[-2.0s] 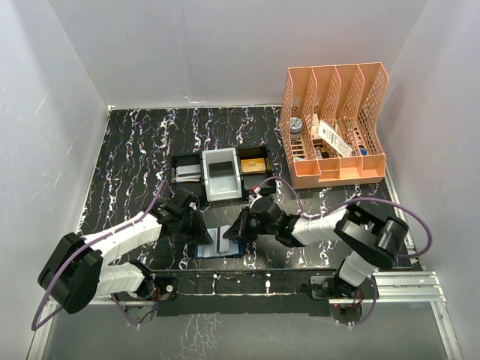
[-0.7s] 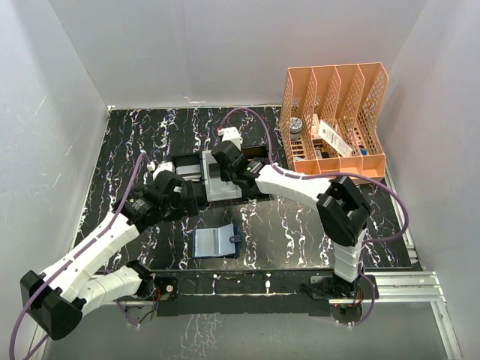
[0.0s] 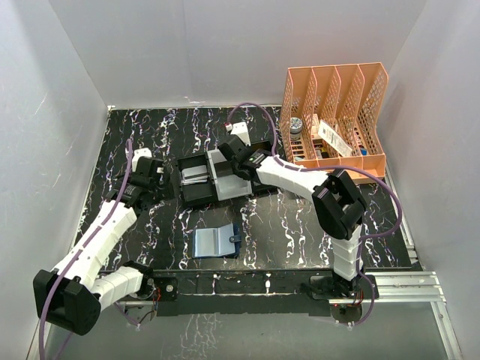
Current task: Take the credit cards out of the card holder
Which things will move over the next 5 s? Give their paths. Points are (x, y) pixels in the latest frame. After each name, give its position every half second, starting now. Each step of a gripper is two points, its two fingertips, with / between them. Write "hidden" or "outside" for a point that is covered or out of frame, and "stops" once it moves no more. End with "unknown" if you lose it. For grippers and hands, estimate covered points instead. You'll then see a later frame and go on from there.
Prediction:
black and grey three-compartment tray: (228, 174) (236, 172) stops
left gripper: (173, 184)/(173, 198) (170, 184)/(172, 198) (168, 183)/(170, 197) (167, 183)/(167, 197) (166, 184)/(166, 197) (164, 183)/(164, 197) (162, 183)/(160, 197) (160, 184)/(159, 197) stops
right gripper: (229, 166)/(232, 169) (238, 163)/(241, 165) (211, 170)/(213, 172) (204, 177)/(206, 179) (198, 181)/(200, 184) (197, 181)/(198, 184) (196, 180)/(198, 185) (197, 189)/(200, 196) (200, 208)/(204, 214) (203, 226)/(208, 232) (198, 237)/(204, 243)

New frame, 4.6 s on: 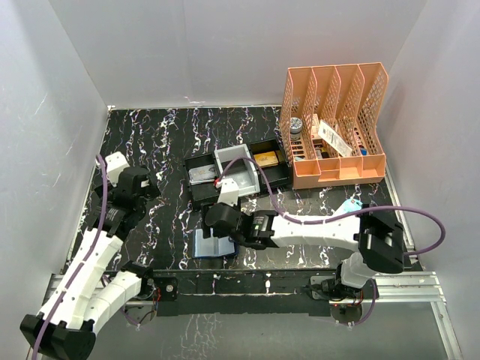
left gripper: (157, 187)/(157, 198) (157, 187)/(156, 198) (158, 187)/(156, 199) (158, 187)/(157, 198) (159, 187)/(157, 198) (161, 188)/(159, 199) (182, 208)/(174, 217) (200, 224)/(188, 232) (202, 227)/(190, 234) (200, 232)/(190, 239) (212, 240)/(204, 245)
right gripper: (204, 231)/(209, 237) (196, 239)/(202, 246) (190, 246)/(196, 252) (193, 243)/(199, 250) (196, 241)/(201, 247) (199, 238)/(206, 244) (203, 238)/(210, 242) (208, 237)/(216, 242) stops

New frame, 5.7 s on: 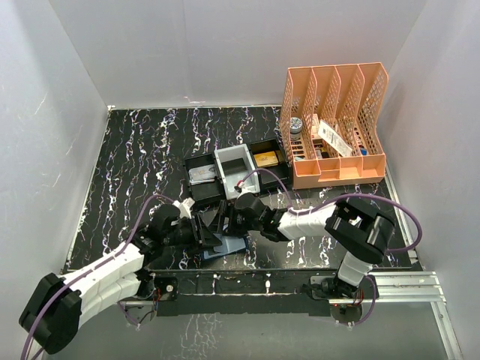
left gripper: (222, 242)/(215, 246) (229, 239)/(222, 242) (238, 235)/(226, 242) (233, 235)/(223, 242) (228, 237)/(220, 243) (227, 238)/(219, 243) (228, 239)/(221, 243) (229, 239)/(223, 244) (228, 240)/(224, 243) (225, 241)/(223, 243) (221, 242)/(218, 244)
right gripper: (210, 229)/(223, 235) (214, 216)/(232, 221) (242, 217)/(255, 225) (240, 222)/(251, 229) (236, 228)/(245, 234) (234, 230)/(243, 236) stops

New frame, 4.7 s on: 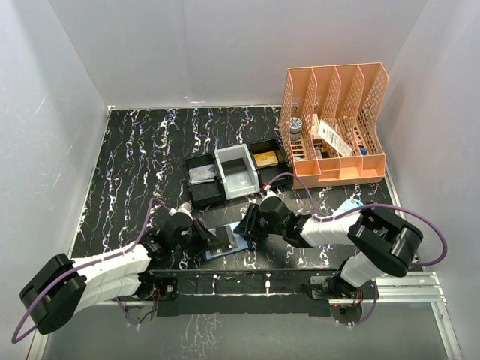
black credit card: (226, 238) (224, 239) (224, 239) (222, 238) (219, 238) (220, 232) (225, 222) (228, 225) stops
left gripper: (221, 241)/(218, 244) (221, 243)/(218, 245) (221, 242)/(218, 244) (220, 241)/(217, 242) (219, 239)/(217, 241) (220, 234)/(218, 236) (224, 225)/(222, 227) stops
right gripper: (234, 231)/(243, 236) (230, 230)/(241, 233) (229, 235)/(239, 240) (227, 230)/(238, 235) (224, 225)/(238, 231) (227, 221)/(243, 227) (238, 219)/(253, 226) (235, 222)/(246, 227) (232, 224)/(240, 227) (229, 223)/(234, 225) (231, 222)/(233, 224)

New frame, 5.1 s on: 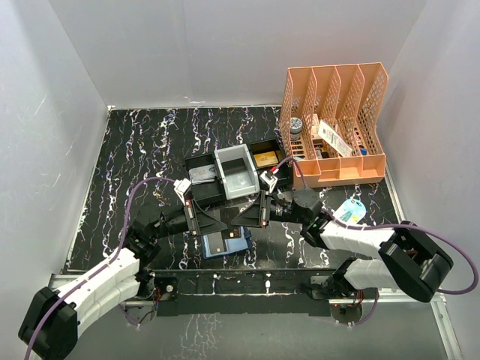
black credit card: (230, 223) (247, 182) (250, 163) (238, 166) hidden hidden hidden hidden hidden (234, 166) (234, 166)
left gripper: (227, 226)/(225, 229) (224, 191)/(211, 200) (183, 170)/(186, 188) (178, 176)/(182, 196) (175, 178)/(180, 198) (175, 178)/(180, 197) (175, 178)/(180, 197) (176, 178)/(181, 198) stops
right gripper: (231, 222)/(233, 224) (246, 182)/(249, 185) (253, 163)/(255, 166) (241, 164)/(243, 166) (234, 166)/(237, 168) (230, 169)/(233, 172) (229, 168)/(231, 172) (227, 168)/(230, 175) (228, 161)/(234, 169) (232, 155)/(246, 161) (229, 198)/(247, 206)

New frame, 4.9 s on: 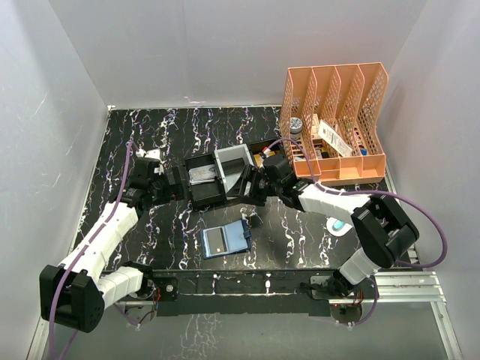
left gripper: (179, 178)/(184, 199) (184, 180)/(187, 200) (185, 180)/(188, 200) (195, 196)/(185, 208) (207, 215)/(191, 224) (219, 229)/(203, 235) (219, 233)/(207, 239) (215, 239)/(207, 242) (212, 242)/(207, 244) stops
right gripper: (230, 193)/(248, 202) (218, 224)/(236, 230) (227, 206)/(245, 217) (216, 212)/(236, 223) (216, 232)/(232, 239) (218, 238)/(231, 243) (221, 239)/(230, 243) stops

